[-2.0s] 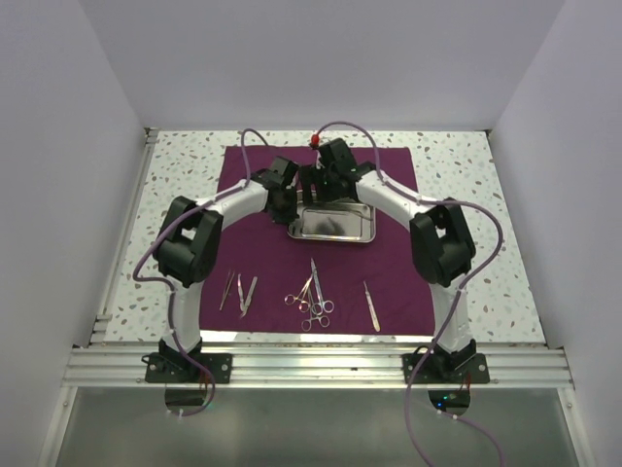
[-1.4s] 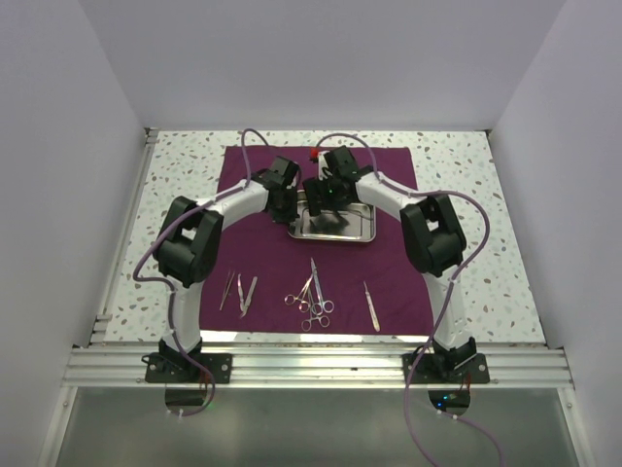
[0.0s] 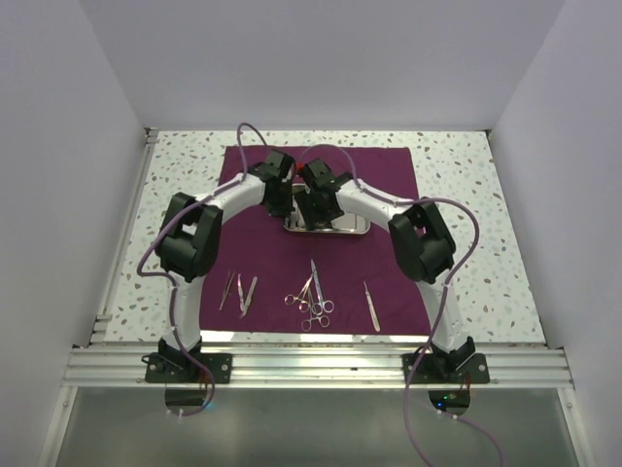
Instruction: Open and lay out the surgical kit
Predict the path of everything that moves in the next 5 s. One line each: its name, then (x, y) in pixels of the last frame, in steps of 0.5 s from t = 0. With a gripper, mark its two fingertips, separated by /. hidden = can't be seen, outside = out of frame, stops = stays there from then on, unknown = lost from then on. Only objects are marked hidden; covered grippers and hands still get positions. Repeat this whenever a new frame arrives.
stainless steel tray: (328, 209) (329, 209) (329, 209) (328, 210) (327, 212) (328, 210) (329, 200) (329, 193) (327, 192) (323, 198) (322, 200)
slim steel scalpel handle: hidden (353, 208) (354, 207) (338, 215) (333, 221) (345, 217) (371, 262) (379, 296) (375, 306) stops
slim steel scalpel handle: hidden (340, 201) (340, 201) (332, 208) (325, 214) (326, 214) (326, 203) (325, 198) (324, 197) (320, 202) (319, 204)
robot's left gripper: (289, 217)/(289, 217) (291, 217)/(291, 217) (291, 218)/(291, 218) (288, 218)/(288, 218) (288, 219)/(288, 219) (288, 219)/(288, 219) (291, 206)/(291, 206) (291, 200)/(291, 200) (289, 201)/(289, 201) (282, 209)/(282, 209) (283, 206)/(283, 206)
robot's right gripper: (311, 226)/(328, 219) (345, 203)/(364, 199) (338, 203)/(356, 200) (335, 211)/(335, 211) (327, 217)/(327, 217) (338, 202)/(338, 202) (371, 244)/(371, 244) (379, 298)/(379, 298) (362, 257)/(387, 256) (333, 215)/(355, 211) (317, 212)/(335, 208)

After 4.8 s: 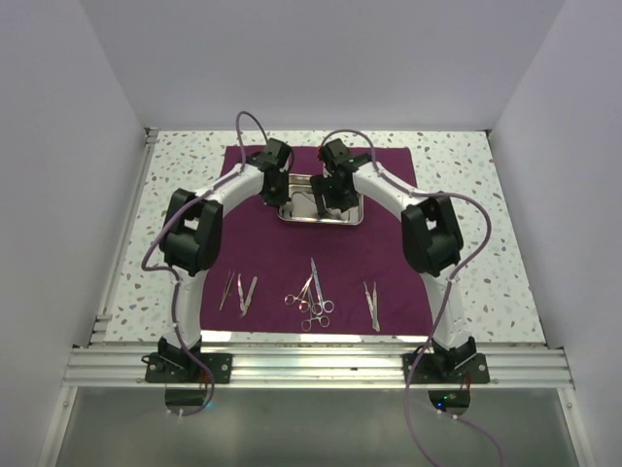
slim steel scalpel handle: (319, 203) (319, 204) hidden (320, 204) (318, 205) (314, 205) (314, 203) (314, 200) (313, 199) (306, 205) (302, 207)
robot's right gripper: (321, 215)/(341, 211) (323, 211)/(335, 208) (330, 218)/(331, 218) (325, 214)/(325, 214) (320, 200)/(320, 200) (319, 198)/(332, 195) (314, 215)/(325, 212) (317, 211)/(317, 211) (316, 204)/(316, 204) (313, 187)/(314, 187) (302, 197)/(319, 193)

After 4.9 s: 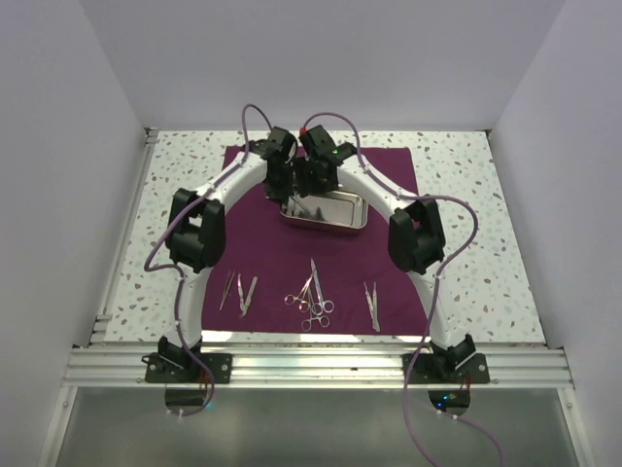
stainless steel tray: (325, 203) (328, 208) (321, 210) (313, 212) (316, 210) (318, 208) (321, 207) (323, 206) (324, 211) (325, 218) (326, 226)
slim steel scalpel handle: (301, 206) (308, 215) (311, 222) (313, 229) (311, 224) (308, 217) (308, 212) (309, 208) (318, 222) (327, 238) (334, 230)
robot's left gripper: (287, 205)/(287, 205) (290, 218)/(290, 218) (287, 216)/(287, 216) (272, 213)/(272, 213) (279, 215)/(279, 215) (280, 210)/(280, 210) (278, 208)/(278, 208) (284, 206)/(284, 206) (289, 201)/(289, 201) (288, 213)/(288, 213) (288, 221)/(288, 221)
robot's right gripper: (303, 196)/(320, 192) (300, 210)/(317, 207) (300, 224)/(318, 220) (301, 221)/(320, 216) (300, 222)/(318, 218) (305, 214)/(310, 213) (306, 211)/(306, 211) (309, 201)/(309, 201) (310, 205)/(328, 200) (304, 202)/(319, 199) (315, 216)/(326, 214)

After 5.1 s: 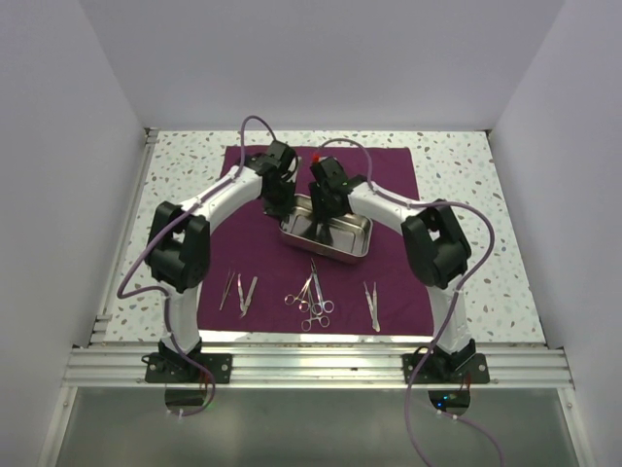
stainless steel tray: (326, 229) (326, 229) (328, 223) (328, 192) stops
slim steel scalpel handle: (335, 227) (336, 227) (337, 225) hidden (348, 196) (345, 197) (339, 200) (335, 202) (333, 201) stops
robot's left gripper: (288, 220)/(288, 220) (288, 221)/(288, 221) (288, 218)/(288, 218) (288, 195)/(288, 195) (288, 192)/(288, 192) (286, 196)/(286, 196) (278, 196)/(278, 196) (289, 191)/(289, 191) stops
robot's right gripper: (319, 217)/(329, 215) (321, 215)/(323, 215) (322, 214)/(322, 214) (332, 209)/(332, 209) (332, 184)/(355, 180) (331, 184)/(353, 180) (318, 186)/(336, 184) (311, 208)/(327, 207) (320, 206)/(332, 204) (328, 208)/(328, 208) (328, 205)/(328, 205)

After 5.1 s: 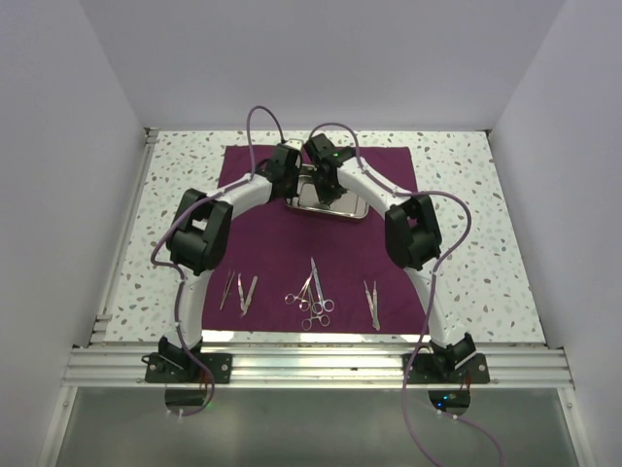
robot's right gripper: (329, 203)/(329, 203) (335, 201)/(335, 201) (339, 191)/(339, 191) (328, 200)/(348, 195) (328, 213)/(343, 210) (338, 215)/(338, 215) (336, 213)/(336, 213) (340, 208)/(340, 208) (342, 192)/(343, 192) (339, 218)/(350, 216) (337, 215)/(339, 215)

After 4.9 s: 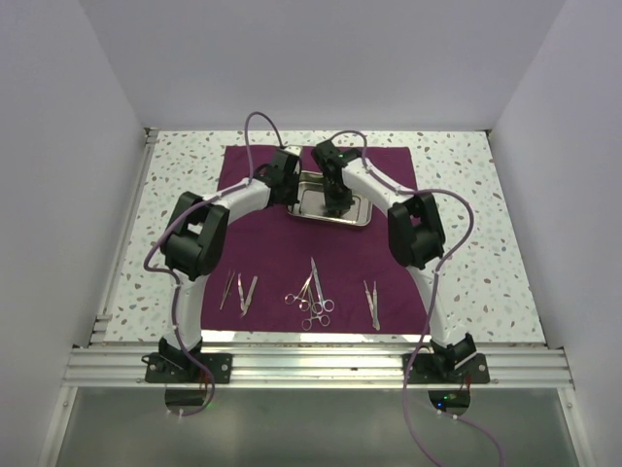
robot's right gripper: (337, 216)/(340, 216) (337, 212)/(337, 212) (343, 194)/(343, 194) (323, 188)/(340, 187) (311, 192)/(327, 191) (319, 193)/(330, 192) (334, 195)/(334, 195) (329, 194)/(342, 193) (334, 200)/(346, 200) (337, 199)/(337, 199) (337, 196)/(337, 196)

